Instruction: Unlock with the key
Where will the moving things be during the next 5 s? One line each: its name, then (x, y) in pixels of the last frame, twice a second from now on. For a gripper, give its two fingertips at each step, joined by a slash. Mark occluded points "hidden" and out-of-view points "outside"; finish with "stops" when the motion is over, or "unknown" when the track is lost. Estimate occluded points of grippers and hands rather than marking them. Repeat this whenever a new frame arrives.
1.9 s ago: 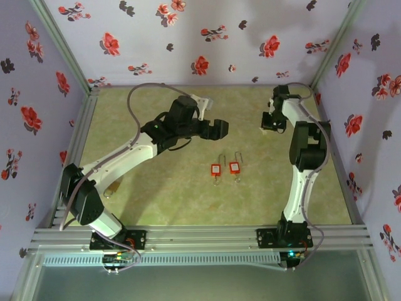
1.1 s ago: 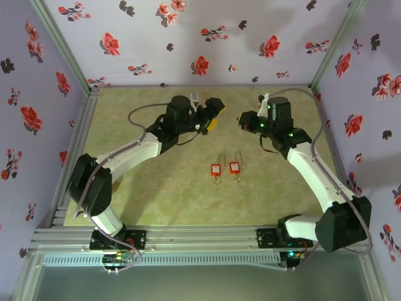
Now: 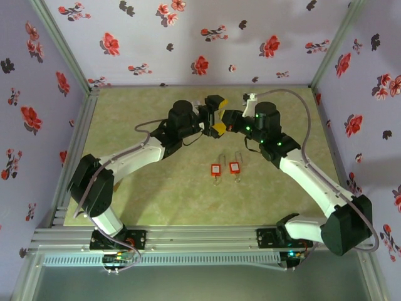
small silver key with ring: (221, 114) (219, 115) (218, 116) (217, 117) (214, 118) (208, 114) (207, 107) (205, 105) (204, 103) stops
robot's left gripper: (228, 123)/(228, 102) (226, 127)/(225, 108) (220, 116)/(219, 107) (218, 115)/(218, 111) (214, 113)/(214, 113) (210, 109)/(210, 109) (207, 100)/(207, 100) (206, 98)/(206, 98) (205, 97)/(205, 97) stops
robot's right gripper: (222, 113)/(222, 113) (221, 114)/(222, 114) (220, 119)/(220, 119) (218, 118)/(218, 118) (215, 120)/(215, 120) (209, 115)/(216, 119) (213, 103)/(214, 113) (207, 103)/(207, 112) (204, 102)/(203, 108) (203, 103)/(202, 108) (202, 105)/(202, 105)

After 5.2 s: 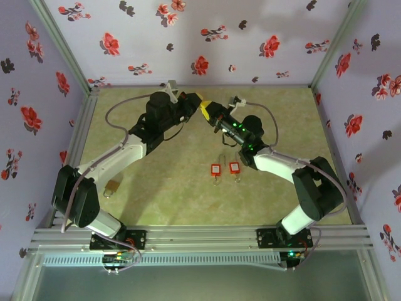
small silver key with ring: (201, 104) (196, 110) (193, 117) (191, 119) (189, 119) (187, 118) (187, 117) (187, 124) (197, 133) stops
robot's left gripper: (202, 98)/(202, 97) (196, 104)/(202, 95) (174, 112)/(181, 101) (182, 123)/(187, 114) (190, 117)/(191, 115) (190, 113)/(190, 113) (190, 110)/(190, 110) (167, 123)/(172, 110) (116, 177)/(126, 158) (112, 197)/(115, 177) (114, 196)/(110, 175)
robot's right gripper: (201, 104)/(201, 104) (196, 110)/(196, 110) (196, 117)/(196, 117) (194, 120)/(194, 120) (190, 122)/(190, 122) (189, 118)/(190, 121) (188, 119)/(188, 119) (190, 126)/(190, 126) (199, 133)/(199, 133) (201, 134)/(201, 134) (201, 138)/(201, 138)

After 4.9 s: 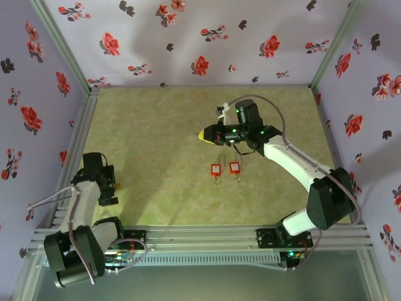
brass padlock: (112, 188) (112, 188) (111, 188) (110, 188) (109, 188) (110, 188) (112, 187) hidden hidden (185, 144) (191, 152)
small silver key with ring: (197, 135) (200, 134) (202, 134) (201, 134) (200, 133) (200, 133) (200, 133) (215, 135) (233, 139) (235, 144) (221, 156)
robot's left gripper: (113, 197)/(110, 175) (115, 196)/(113, 182) (116, 193)/(119, 182) (123, 186)/(130, 176) (102, 187)/(117, 172) (105, 192)/(118, 182) (109, 190)/(119, 184) (115, 184)/(124, 180) (149, 149)/(157, 153) (186, 135)/(187, 145) (200, 142)/(196, 153)
robot's right gripper: (200, 137)/(201, 137) (203, 138)/(203, 138) (204, 135)/(205, 136) (204, 136)/(204, 136) (204, 135)/(204, 136) (203, 135)/(204, 135) (203, 135)/(204, 135) (206, 135)/(206, 135) (233, 138)/(234, 138) (238, 146)/(238, 146) (225, 158)/(225, 158)

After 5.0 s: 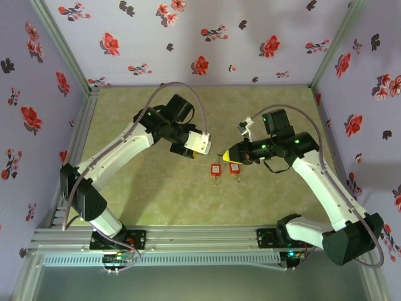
brass padlock: (191, 152) (196, 154) (198, 156) (199, 159) (198, 165) (185, 175) hidden (179, 181) stops
small silver key with ring: (221, 156) (216, 153) hidden hidden (221, 157) (229, 156) (234, 155) (234, 153) (234, 151) (234, 148) (234, 147)
robot's left gripper: (200, 142)/(196, 153) (204, 144)/(200, 155) (206, 146)/(202, 157) (206, 149)/(202, 159) (204, 152)/(201, 162) (180, 178)/(180, 188) (176, 177)/(179, 185) (174, 168)/(184, 180) (174, 171)/(183, 180) (176, 174)/(185, 184) (176, 175)/(183, 182)
robot's right gripper: (225, 158)/(225, 158) (218, 154)/(218, 154) (218, 155)/(218, 155) (217, 158)/(217, 158) (216, 160)/(216, 160) (235, 156)/(235, 156) (236, 155)/(236, 155) (236, 155)/(236, 155) (236, 151)/(236, 151) stops

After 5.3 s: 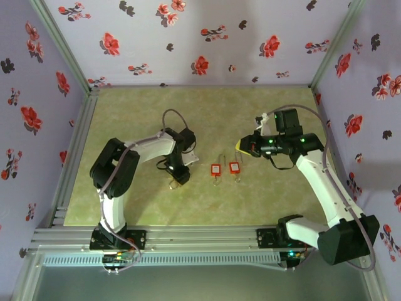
brass padlock: (177, 183) (179, 188) (173, 182) (178, 190) (178, 191) (178, 191) (177, 190) (176, 189) (183, 185) (197, 170) (202, 170)
small silver key with ring: (234, 147) (234, 145) (234, 142) (233, 143) (233, 143) (233, 143) (233, 143) (233, 144) (231, 147) (222, 160) (217, 163)
robot's left gripper: (178, 179)/(182, 183) (183, 187)/(183, 187) (173, 179)/(175, 181) (177, 181)/(187, 191) (172, 181)/(188, 188) (172, 184)/(186, 192) (172, 185)/(183, 192) (173, 186)/(181, 192) (182, 182)/(188, 189) (199, 161)/(200, 171) (203, 166)/(202, 176)
robot's right gripper: (237, 147)/(237, 147) (237, 145)/(237, 145) (236, 142)/(237, 142) (236, 143)/(236, 143) (236, 143)/(236, 143) (236, 143)/(236, 143) (236, 143)/(236, 143) (236, 144)/(236, 144) (234, 145)/(235, 145) (224, 163)/(224, 163) (220, 163)/(220, 163)

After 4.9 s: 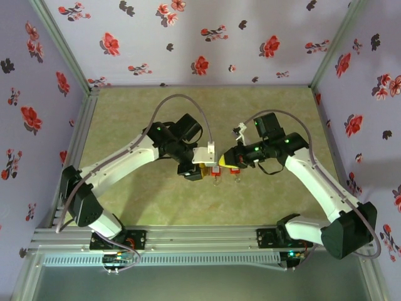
brass padlock: (202, 171) (202, 170) (202, 171) (204, 173) (205, 176) (205, 176) (205, 171) (208, 172) (212, 166) (218, 152) (212, 138)
small silver key with ring: (217, 163) (216, 166) (216, 167) (215, 171) (213, 175) (213, 176) hidden hidden hidden hidden hidden
robot's left gripper: (203, 166)/(202, 176) (204, 165)/(203, 176) (204, 166)/(203, 177) (203, 167)/(203, 178) (204, 171)/(203, 182) (206, 171)/(204, 182) (203, 163)/(205, 174) (208, 166)/(209, 176) (212, 168)/(213, 178) (191, 135)/(205, 142) (201, 147)/(207, 146)
robot's right gripper: (221, 163)/(221, 164) (218, 166)/(218, 166) (219, 168)/(219, 168) (217, 172)/(217, 172) (216, 176)/(216, 176) (214, 176)/(214, 176) (212, 166)/(212, 167) (213, 168)/(219, 175) (213, 171)/(214, 173) (223, 153)/(225, 155) (213, 136)/(214, 138)

